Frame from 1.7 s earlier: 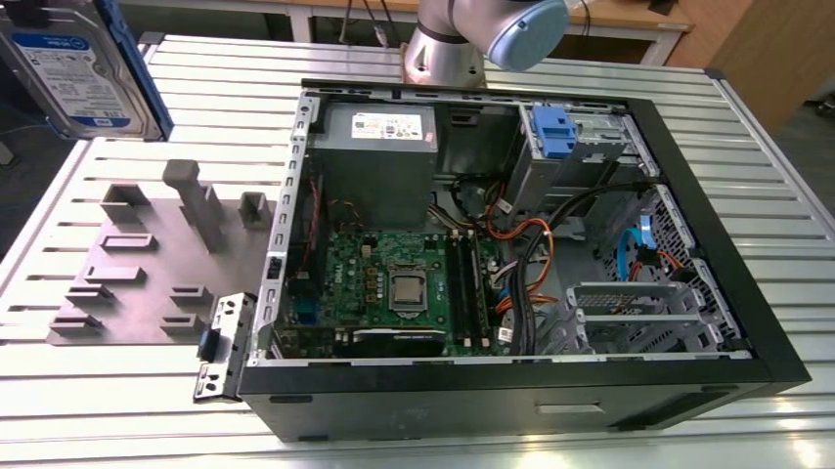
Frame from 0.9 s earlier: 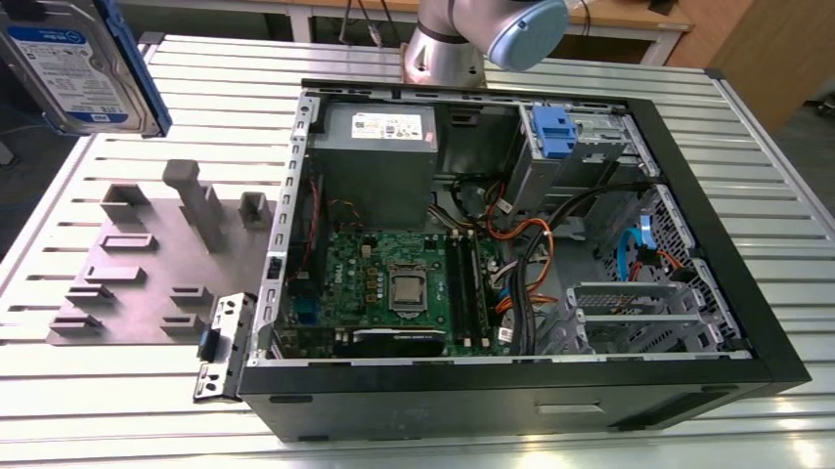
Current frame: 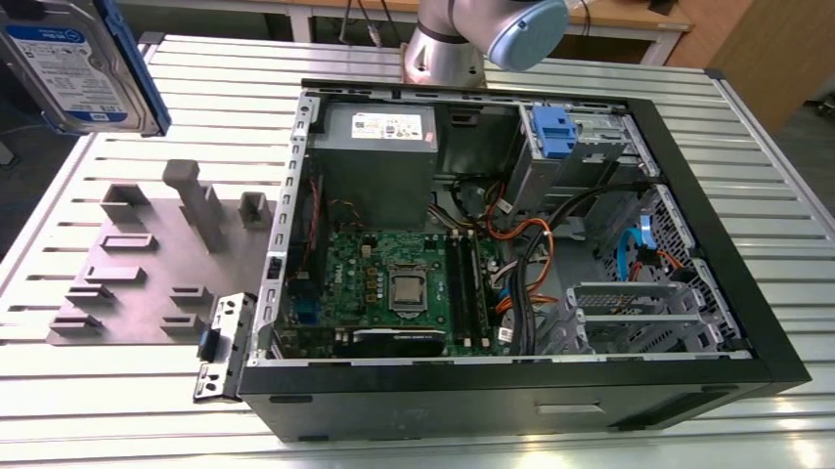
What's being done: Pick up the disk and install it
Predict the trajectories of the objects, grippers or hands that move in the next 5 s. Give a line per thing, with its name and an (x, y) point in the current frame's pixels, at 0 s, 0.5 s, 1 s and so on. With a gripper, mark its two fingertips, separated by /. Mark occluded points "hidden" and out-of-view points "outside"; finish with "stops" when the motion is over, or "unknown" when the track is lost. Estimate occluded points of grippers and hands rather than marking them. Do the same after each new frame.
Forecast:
hard disk in blue caddy: (78, 60) (75, 54) (71, 47) (68, 40) (65, 34) (62, 27) (58, 21) (57, 18) (64, 17) (76, 18) (89, 19)

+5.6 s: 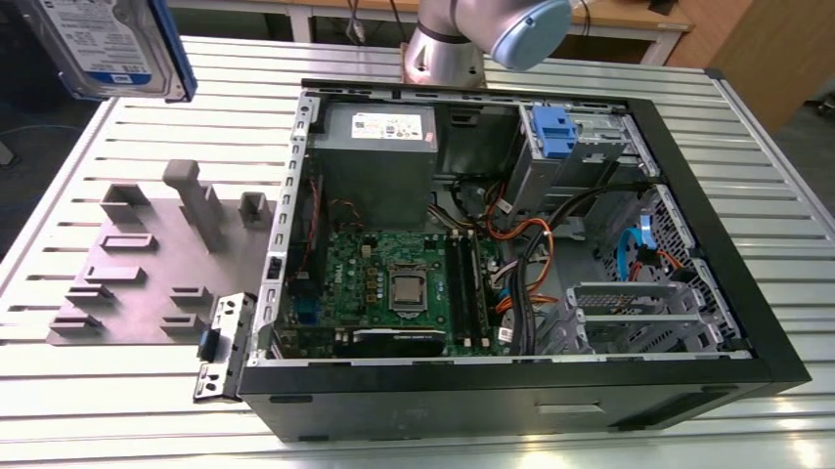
hard disk in blue caddy: (104, 20) (125, 21) (146, 22) (167, 24) (189, 26) (210, 28) (232, 30) (256, 31) (277, 33) (297, 34) (313, 35)

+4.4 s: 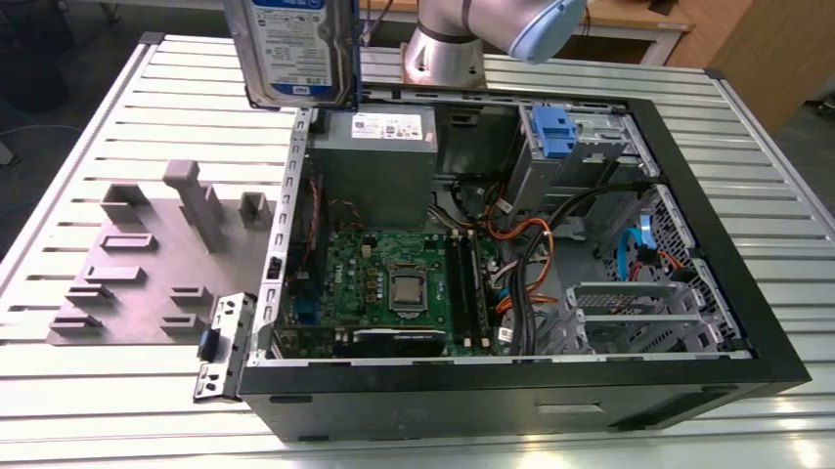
hard disk in blue caddy: (294, 34) (309, 35) (322, 36) (333, 36) (347, 38) (361, 39) (374, 40) (387, 41) (399, 43) (406, 44) (408, 46)

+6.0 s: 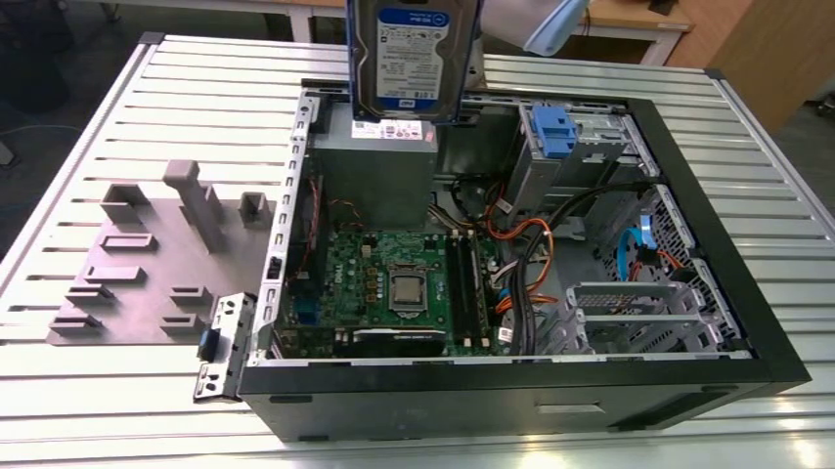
hard disk in blue caddy: (412, 50) (413, 56) (413, 63) (413, 70) (414, 79) (416, 91) (417, 105) (418, 117) (419, 126) stops
black robot gripper: (415, 3)/(415, 0) (415, 11)/(415, 4) (416, 19)/(416, 9) (416, 27)/(416, 13) (417, 37)/(417, 21) (417, 51)/(417, 34) (418, 66)/(418, 48) (420, 79)/(420, 60) (421, 90)/(421, 70) stops

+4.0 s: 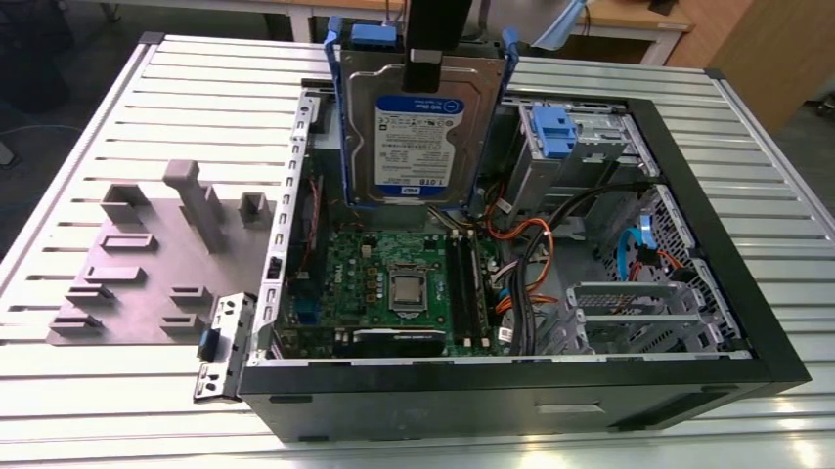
hard disk in blue caddy: (419, 126) (420, 127) (422, 127) (424, 128) (430, 128) (435, 129) (441, 129) (445, 129) (448, 130) stops
black robot gripper: (421, 90)/(421, 70) (422, 90)/(422, 71) (423, 91)/(423, 71) (425, 91)/(425, 72) (432, 92)/(431, 72) (438, 92)/(438, 73) (445, 92)/(444, 73) (449, 93)/(447, 73) (452, 93)/(451, 74) stops

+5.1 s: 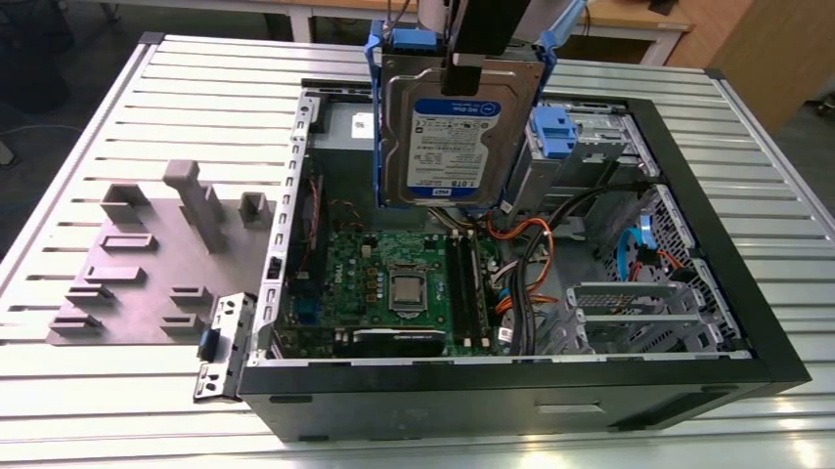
hard disk in blue caddy: (454, 130) (455, 140) (456, 151) (458, 161) (460, 175) (465, 187) (472, 195) (489, 199) (509, 201) (528, 203) (548, 206)
black robot gripper: (459, 94)/(458, 74) (461, 105)/(460, 85) (463, 117)/(461, 95) (464, 128)/(463, 106) (467, 144)/(465, 121) (473, 158)/(470, 134) (480, 169)/(477, 144) (500, 173)/(496, 148) (523, 176)/(518, 151) (546, 179)/(540, 154) (569, 182)/(562, 156)

